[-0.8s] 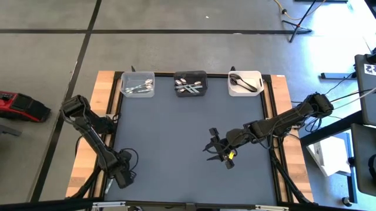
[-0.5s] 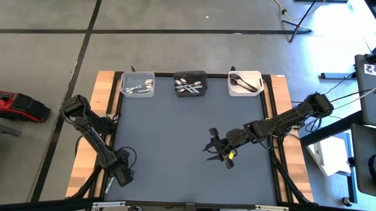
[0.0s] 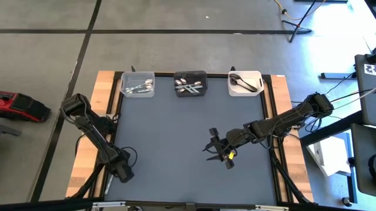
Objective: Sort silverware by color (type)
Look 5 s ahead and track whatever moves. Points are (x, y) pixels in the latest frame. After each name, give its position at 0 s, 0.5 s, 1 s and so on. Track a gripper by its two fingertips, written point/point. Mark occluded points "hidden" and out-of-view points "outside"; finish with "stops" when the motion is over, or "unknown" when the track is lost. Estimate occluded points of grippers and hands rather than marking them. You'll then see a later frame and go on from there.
silver spoon: (111, 182) (119, 179) hidden hidden (138, 88) (139, 88) hidden (140, 88) stops
robot's left gripper: (114, 173)/(115, 174) (125, 172)/(126, 173) (151, 153)/(151, 153) (154, 101)/(154, 102) (144, 78)/(144, 79) (140, 76)/(141, 79) (164, 90)/(164, 93) (161, 104)/(162, 106) (156, 108)/(156, 111) stops
robot's right gripper: (206, 160)/(203, 152) (207, 160)/(203, 152) (203, 156)/(200, 148) (198, 131)/(198, 123) (198, 124)/(198, 116) (197, 125)/(197, 117) (203, 120)/(204, 113) (213, 114)/(213, 113) (223, 114)/(223, 114) (232, 113)/(232, 113) (239, 112)/(239, 112)

